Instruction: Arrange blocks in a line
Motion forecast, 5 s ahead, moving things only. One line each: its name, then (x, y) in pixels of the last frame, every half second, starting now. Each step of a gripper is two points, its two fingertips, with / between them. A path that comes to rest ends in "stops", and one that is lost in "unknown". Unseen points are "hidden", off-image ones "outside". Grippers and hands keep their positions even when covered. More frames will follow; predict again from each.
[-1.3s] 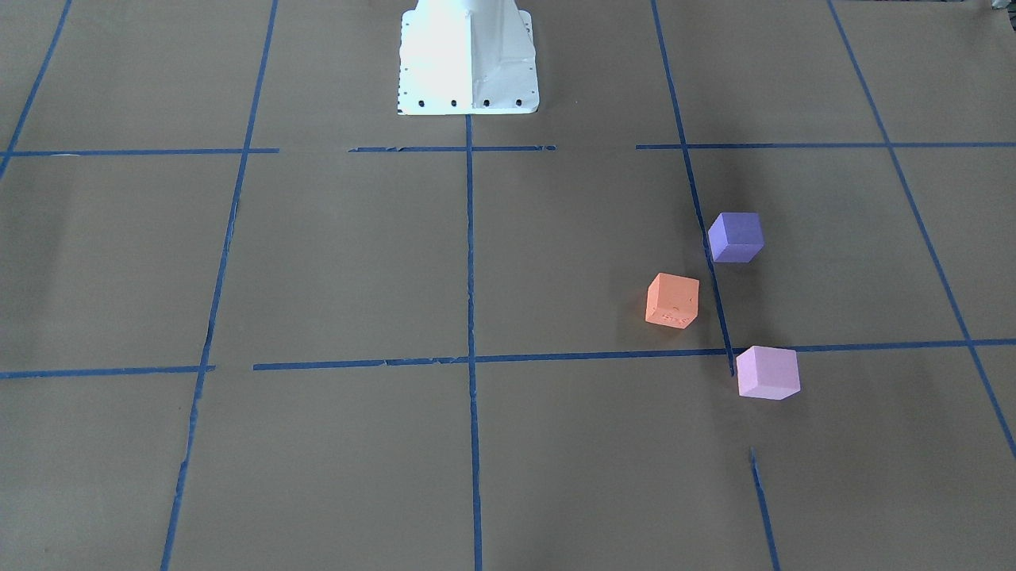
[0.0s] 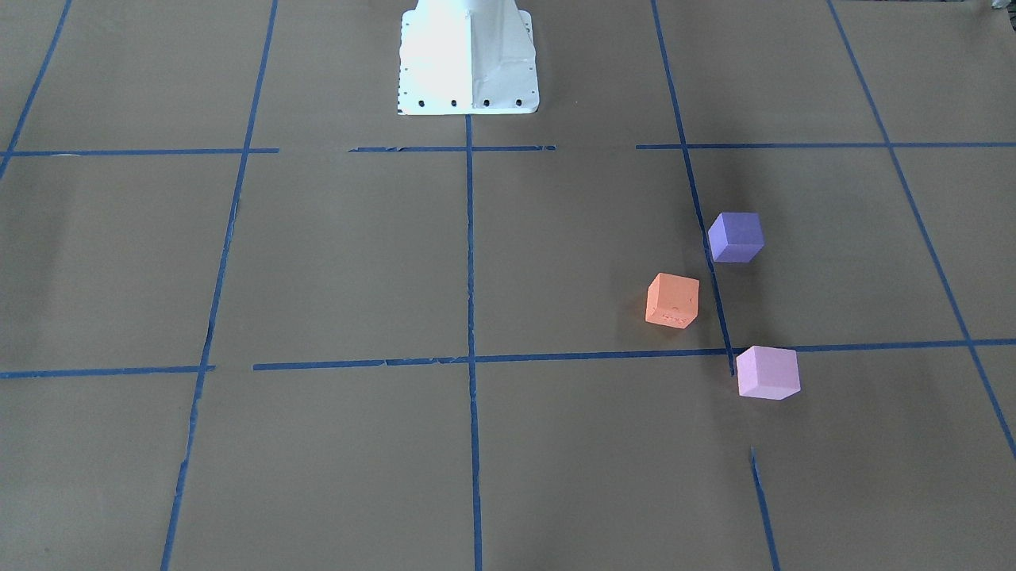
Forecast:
robot's left gripper: outside outside outside/(994, 245) (940, 282)/(879, 272) (809, 289)/(750, 281) (739, 289)/(681, 279) (713, 297)/(658, 284) (704, 300)/(650, 287) (703, 301)/(650, 289) (700, 303)/(647, 291) (693, 302)/(647, 291)

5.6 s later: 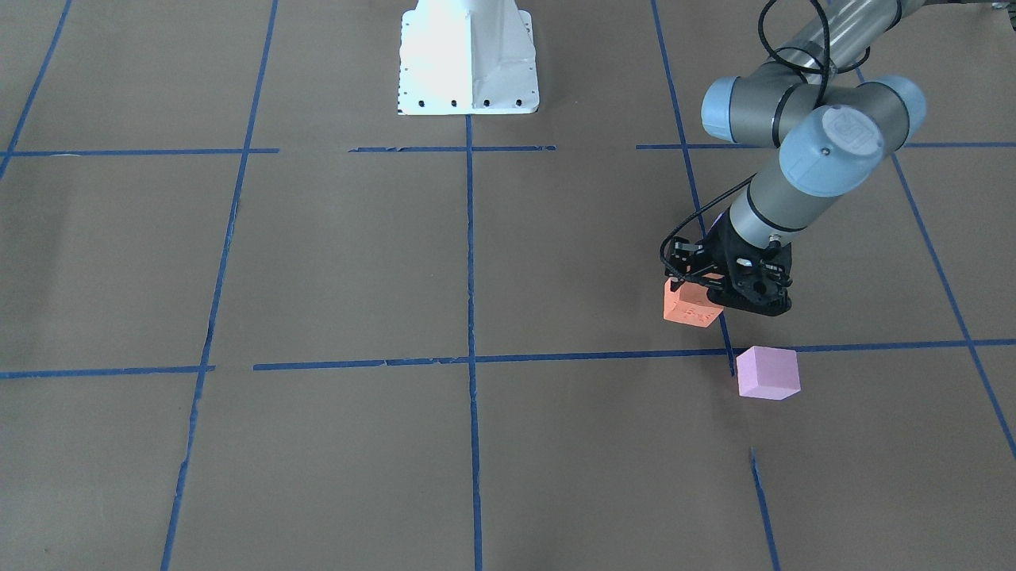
orange cube: (692, 300) (733, 296) (773, 291) (772, 296) (761, 301) (755, 301) stops
robot's left gripper: (708, 296)/(672, 288) (772, 288)/(738, 283) (800, 283)/(767, 281) (789, 291)/(758, 289) (774, 297)/(744, 295) (768, 297)/(738, 294) (765, 298)/(735, 294) (772, 297)/(728, 292) (784, 297)/(732, 291) (825, 292)/(769, 286) (896, 267)/(840, 266)

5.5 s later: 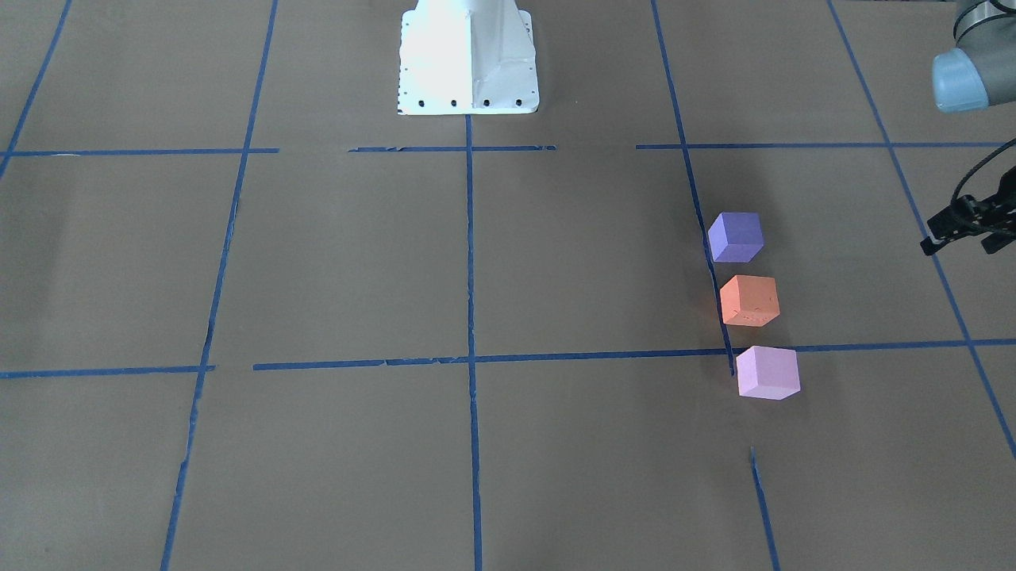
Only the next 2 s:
robot's left gripper: (982, 250)/(926, 250) outside outside outside outside

